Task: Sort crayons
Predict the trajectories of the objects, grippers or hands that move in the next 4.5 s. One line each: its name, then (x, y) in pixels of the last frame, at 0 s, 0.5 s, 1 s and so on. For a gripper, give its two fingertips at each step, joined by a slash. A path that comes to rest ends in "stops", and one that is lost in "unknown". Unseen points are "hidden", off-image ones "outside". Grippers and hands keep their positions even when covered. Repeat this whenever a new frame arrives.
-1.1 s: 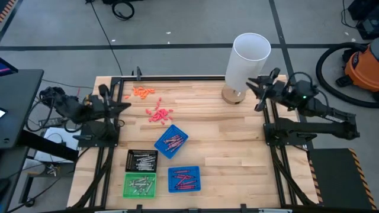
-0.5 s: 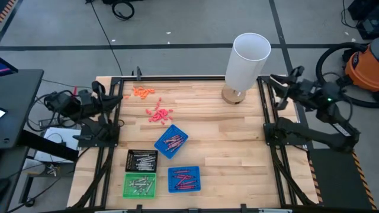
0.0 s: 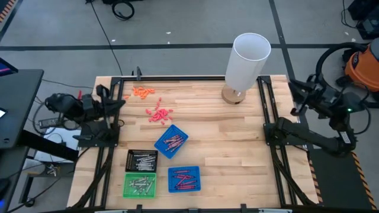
robot's left gripper: (125, 100)/(125, 100) (133, 108)/(133, 108) (137, 114)/(137, 114) (142, 115)/(142, 115) stops
robot's right gripper: (287, 81)/(289, 78) (270, 87)/(272, 85) (249, 94)/(249, 92) (247, 90)/(248, 89) stops

